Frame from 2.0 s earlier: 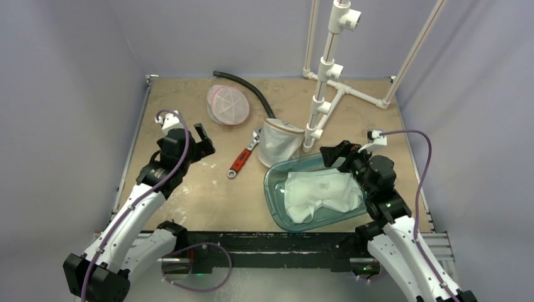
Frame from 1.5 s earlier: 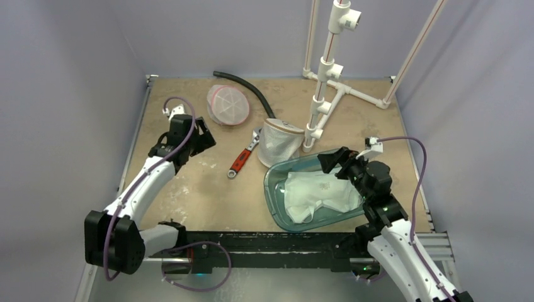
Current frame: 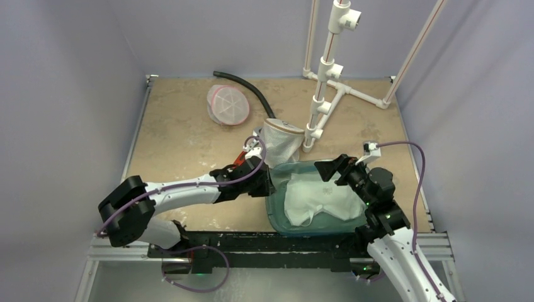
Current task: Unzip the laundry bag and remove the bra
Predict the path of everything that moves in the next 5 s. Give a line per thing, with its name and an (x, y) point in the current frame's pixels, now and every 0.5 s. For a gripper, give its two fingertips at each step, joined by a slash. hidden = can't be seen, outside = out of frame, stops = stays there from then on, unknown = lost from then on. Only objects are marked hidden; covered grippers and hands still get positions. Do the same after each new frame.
teal plastic tub: (319, 199) (287, 190) (251, 164) (225, 118) (189, 97) (168, 110) (170, 133) stops
white garment: (320, 199) (287, 191) (250, 166) (225, 119) (192, 100) (174, 112) (178, 133) stops
robot's left gripper: (270, 192)/(275, 191) (249, 189)/(255, 188) (199, 173)/(205, 171) (167, 138)/(173, 134) (152, 118)/(156, 113) (138, 146)/(140, 140) (149, 170)/(150, 164) (147, 171)/(151, 148) (235, 152)/(256, 144) (259, 122)/(277, 113) (261, 130)/(272, 123)
robot's right gripper: (316, 162)/(332, 163) (318, 158)/(334, 158) (317, 157)/(333, 156) (311, 167)/(327, 166) (308, 170)/(323, 169) (307, 174)/(322, 172) (307, 174)/(321, 173) (307, 168)/(322, 168) (311, 162)/(327, 164) stops

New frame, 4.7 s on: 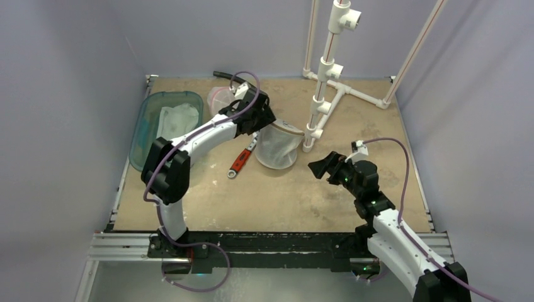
white cylindrical mesh laundry bag: (279, 143) (276, 146) (275, 153) (275, 163) (277, 169) (273, 177) (270, 184) (271, 184) (274, 178) (285, 166) (289, 166)
robot's left gripper: (259, 127)/(273, 119) (267, 129)/(268, 128) (256, 134)/(257, 133) (260, 154)/(261, 154) (267, 158)/(268, 158) (261, 174)/(262, 174) (263, 172)/(263, 172) (263, 172)/(264, 172) (254, 170)/(265, 171) (239, 171)/(251, 166) (261, 188)/(274, 183)
robot's right gripper: (310, 163)/(325, 167) (309, 163)/(325, 167) (308, 160)/(324, 162) (298, 173)/(308, 168) (297, 177)/(304, 173) (297, 184)/(305, 183) (293, 186)/(296, 185) (292, 186)/(293, 185) (293, 177)/(293, 177) (299, 167)/(299, 167) (303, 169)/(303, 169)

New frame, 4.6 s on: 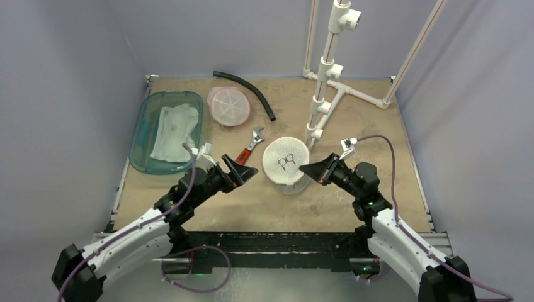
white cylindrical mesh laundry bag: (286, 165) (290, 166) (290, 167) (290, 166) (280, 165) (272, 164) stops
robot's left gripper: (244, 177)/(257, 170) (265, 184)/(276, 179) (277, 178)/(286, 174) (283, 176)/(284, 176) (274, 168)/(275, 168) (269, 165)/(269, 164) (268, 166)/(268, 165) (267, 166)/(267, 165) (268, 167)/(268, 166) (267, 166)/(268, 165) (272, 166)/(273, 165)
robot's right gripper: (300, 167)/(300, 167) (303, 169)/(303, 169) (303, 171)/(303, 171) (304, 171)/(304, 171) (302, 171)/(308, 169) (287, 181)/(293, 176) (286, 171)/(292, 168) (284, 177)/(290, 173) (282, 177)/(286, 174) (283, 176)/(283, 176) (288, 174)/(288, 174)

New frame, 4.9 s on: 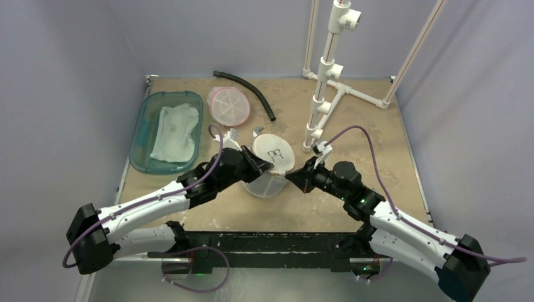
white cylindrical mesh laundry bag: (269, 165) (267, 165) (267, 165) (269, 166) (271, 165) (273, 167) (277, 167) (285, 166) (293, 165) stops
robot's left gripper: (271, 166)/(272, 165) (269, 170)/(270, 170) (265, 173)/(266, 173) (264, 174)/(265, 175) (264, 176)/(264, 176) (263, 178)/(264, 179) (260, 177)/(271, 184) (246, 185)/(257, 181) (266, 185)/(275, 178) (280, 174)/(285, 168) (283, 179)/(289, 172)
robot's right gripper: (287, 174)/(287, 174) (292, 175)/(292, 175) (293, 175)/(294, 175) (289, 179)/(300, 171) (288, 176)/(298, 171) (293, 170)/(296, 169) (294, 169)/(294, 169) (299, 168)/(299, 168) (306, 166)/(306, 166) stops

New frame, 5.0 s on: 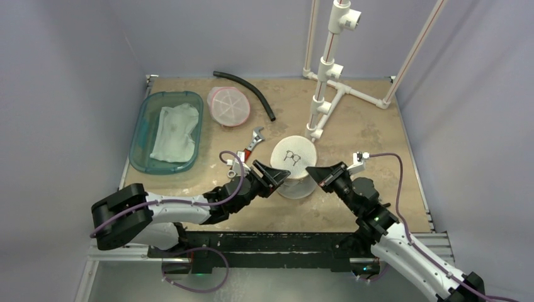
white cylindrical mesh laundry bag: (295, 166) (295, 166) (292, 164) (289, 161) (285, 160) (281, 159) (281, 159) (281, 159) (278, 160) (274, 162) (273, 161)
robot's left gripper: (283, 179)/(289, 172) (285, 178)/(289, 173) (286, 169)/(286, 169) (277, 163)/(278, 162) (273, 161)/(274, 160) (272, 161)/(273, 160) (273, 160)/(273, 159) (273, 160)/(273, 159) (271, 160)/(271, 159) (268, 161)/(268, 161) (272, 164)/(273, 163)
robot's right gripper: (307, 168)/(307, 168) (306, 169)/(306, 169) (305, 169)/(310, 170) (297, 176)/(304, 173) (291, 176)/(299, 171) (287, 171)/(295, 168) (284, 174)/(288, 171) (287, 170)/(287, 170) (292, 168)/(292, 168) (296, 167)/(296, 167) (301, 166)/(301, 166)

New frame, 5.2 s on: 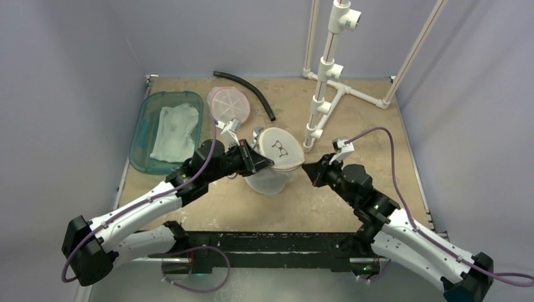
white cylindrical mesh laundry bag: (275, 160) (270, 162) (268, 168) (261, 165) (262, 169) (264, 172) (273, 171) (283, 170) (294, 169) stops
robot's left gripper: (272, 162)/(273, 162) (269, 165)/(270, 165) (267, 167)/(268, 167) (254, 172)/(255, 173) (254, 176)/(254, 176) (254, 178)/(254, 179) (254, 176)/(257, 179) (237, 184)/(247, 179) (259, 192)/(266, 187) (277, 178)/(282, 174) (281, 180)/(286, 175)
robot's right gripper: (304, 164)/(304, 164) (302, 166)/(302, 166) (296, 165)/(309, 162) (295, 163)/(304, 160) (287, 172)/(292, 167) (287, 171)/(291, 167) (289, 170)/(289, 170) (297, 166)/(297, 166) (307, 171)/(307, 171) stops

